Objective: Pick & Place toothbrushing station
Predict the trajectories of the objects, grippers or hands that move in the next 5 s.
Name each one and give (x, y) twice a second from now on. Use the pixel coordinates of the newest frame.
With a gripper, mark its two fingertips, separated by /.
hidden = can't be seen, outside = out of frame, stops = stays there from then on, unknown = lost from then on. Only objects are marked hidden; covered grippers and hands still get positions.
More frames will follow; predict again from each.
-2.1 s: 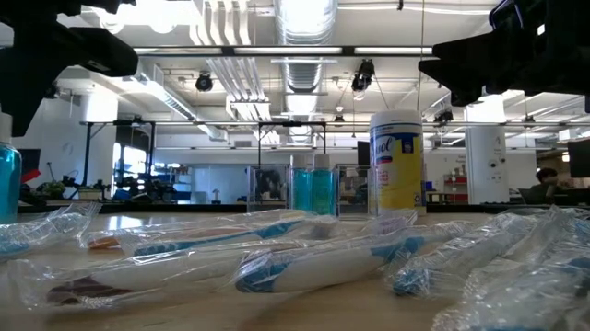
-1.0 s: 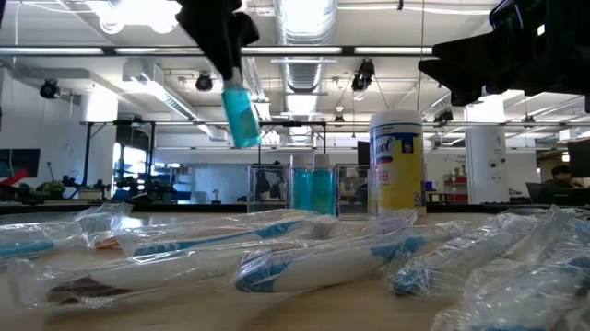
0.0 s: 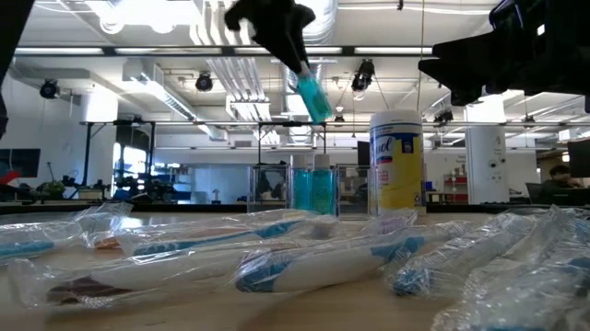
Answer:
blue mouthwash bottle: (313, 94) (314, 118) (319, 121) (314, 142) (312, 158) (311, 171) (312, 179) (314, 184) stops
robot's left gripper: (303, 65)/(299, 66) (310, 91)/(303, 94) (315, 96)/(306, 99) (312, 115)/(303, 117) (310, 138)/(301, 140) (313, 144)/(304, 145) (312, 159)/(303, 160) (315, 161)/(306, 163) (321, 159)/(307, 162) (297, 138)/(284, 139) (262, 4)/outside

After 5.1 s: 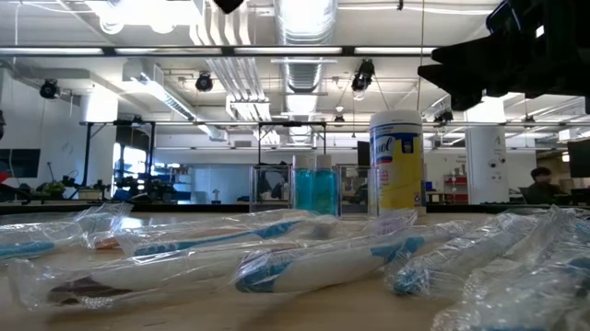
robot's left gripper: outside (203, 19)/(203, 19) (170, 67)/(170, 66) (171, 80)/(171, 79) (170, 98)/(169, 98) (169, 100)/(168, 99) (166, 95)/(166, 95) stops
robot's right gripper: (431, 55)/(418, 70) (431, 55)/(418, 70) (424, 48)/(412, 66) (438, 37)/(429, 63) outside outside outside outside outside outside outside

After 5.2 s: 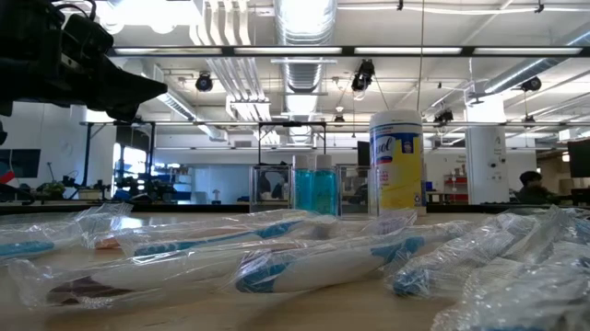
blue mouthwash bottle: hidden hidden hidden (366, 18) (327, 76) (300, 113) (295, 132) (296, 149) (297, 150) (305, 156) (309, 174)
blue mouthwash bottle: (302, 186) (302, 186) (302, 186) (302, 186) (302, 186) (302, 186) (302, 184) (302, 182) (316, 182) (327, 185) (330, 186)
blue mouthwash bottle: (324, 186) (324, 186) (324, 186) (324, 186) (324, 186) (324, 186) (323, 185) (322, 183) (331, 183) (334, 185) (336, 186)
robot's left gripper: (165, 96)/(164, 96) (165, 97)/(164, 96) (165, 97)/(164, 96) (164, 96)/(164, 96) (165, 99)/(163, 98) (163, 104)/(163, 104) (162, 111)/(161, 111) stops
robot's right gripper: outside outside outside outside (330, 55)/(334, 60) (292, 90)/(295, 94) (294, 110)/(298, 112) (297, 125)/(302, 127) (293, 125)/(297, 128) (300, 126)/(304, 128) (303, 151)/(306, 152)

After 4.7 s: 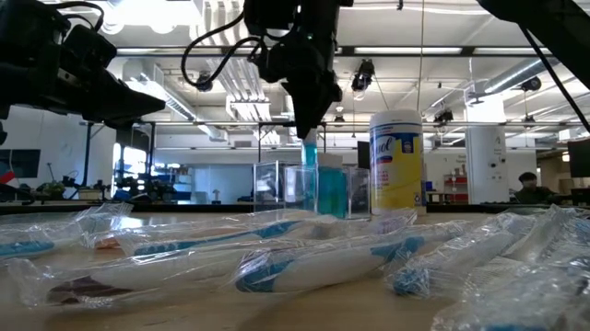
blue mouthwash bottle: (324, 185) (326, 185) (327, 185) (327, 185) (327, 185) (327, 185) (327, 185) (327, 185) (310, 185) (296, 185) (293, 185)
blue mouthwash bottle: (310, 160) (309, 179) (308, 182) (308, 183) (308, 183) (308, 183) (308, 183) (308, 183) (295, 184) (281, 184) (278, 184)
blue mouthwash bottle: (329, 186) (330, 186) (331, 186) (332, 186) (332, 186) (332, 186) (332, 186) (332, 186) (316, 186) (301, 186) (298, 186)
blue mouthwash bottle: (336, 186) (337, 186) (338, 186) (338, 186) (338, 186) (338, 186) (338, 186) (338, 186) (321, 186) (306, 186) (302, 186)
clear plastic organizer: (312, 191) (312, 191) (313, 191) (313, 191) (313, 191) (313, 191) (313, 191) (313, 191) (299, 191) (288, 191) (286, 191)
robot's left gripper: (161, 112)/(161, 112) (161, 112)/(161, 112) (161, 113)/(160, 113) (161, 113)/(160, 113) (150, 111)/(150, 111) (173, 134)/(173, 134) (225, 159)/(225, 158) (251, 182)/(251, 182) (253, 185)/(253, 185) (252, 187)/(252, 187) (244, 176)/(244, 176)
robot's right gripper: (304, 137)/(307, 138) (306, 160)/(308, 161) (299, 150)/(305, 152) (295, 101)/(299, 104) (345, 83)/(346, 85) (382, 138)/(382, 138) (381, 158)/(381, 158) (336, 173)/(336, 173) (289, 193)/(289, 193) (263, 200)/(263, 200) (300, 160)/(300, 160)

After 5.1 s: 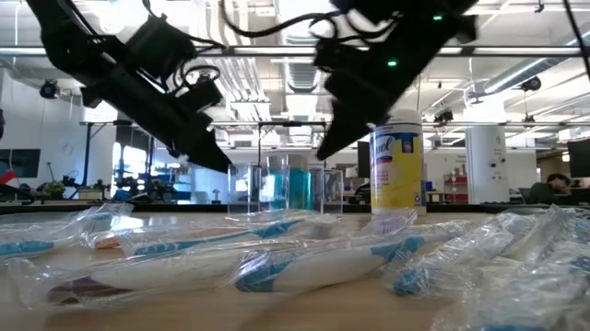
blue mouthwash bottle: (293, 185) (293, 185) (293, 185) (293, 185) (293, 185) (286, 185) (279, 185) (272, 185) (262, 185) stops
blue mouthwash bottle: (278, 184) (278, 184) (278, 184) (278, 184) (278, 184) (275, 184) (272, 184) (268, 184) (263, 184) stops
blue mouthwash bottle: (298, 186) (298, 186) (298, 186) (298, 186) (298, 186) (286, 185) (274, 185) (262, 185) (251, 185) stops
blue mouthwash bottle: (302, 186) (302, 186) (302, 186) (302, 186) (302, 186) (295, 185) (288, 185) (280, 185) (273, 185) stops
clear plastic organizer: (286, 191) (286, 191) (286, 191) (286, 191) (286, 191) (280, 191) (275, 191) (268, 191) (261, 191) stops
robot's left gripper: (240, 169)/(240, 169) (221, 144)/(221, 144) (216, 150)/(216, 150) (252, 208)/(252, 208) (265, 212)/(265, 212) (263, 213)/(263, 213) (251, 220)/(251, 220) (228, 199)/(228, 199) (218, 199)/(218, 199) (218, 202)/(218, 202) (191, 151)/(190, 151)
robot's right gripper: (322, 155)/(322, 155) (343, 126)/(343, 126) (321, 147)/(321, 147) (309, 172)/(309, 172) (315, 177)/(315, 177) (318, 181)/(318, 181) (320, 184)/(320, 184) (317, 184)/(317, 184) (314, 183)/(314, 183) (315, 177)/(315, 177) (319, 109)/(320, 109)

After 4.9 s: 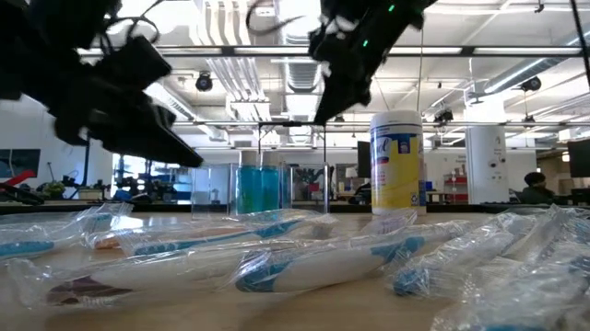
blue mouthwash bottle: (260, 185) (260, 185) (260, 185) (263, 185) (270, 185) stops
blue mouthwash bottle: (248, 185) (248, 185) (248, 185) (252, 185) (259, 185) stops
blue mouthwash bottle: (270, 185) (270, 185) (270, 185) (274, 185) (281, 185) stops
robot's left gripper: (205, 158)/(204, 158) (167, 151)/(167, 151) (166, 176)/(166, 176) (183, 185)/(183, 185) (204, 198)/(204, 198) (193, 185)/(194, 185) (159, 108)/(158, 108) (140, 39)/(139, 39) (136, 53)/(136, 53) (128, 58)/(127, 58) (135, 60)/(134, 59)
robot's right gripper: (317, 121)/(317, 121) (315, 87)/(315, 87) (300, 165)/(300, 165) (305, 183)/(305, 183) (316, 193)/(316, 193) (314, 157)/(314, 157) (372, 10)/(372, 10) (401, 46)/(401, 46) (424, 55)/(424, 55) (428, 49)/(428, 49) (436, 56)/(436, 56)

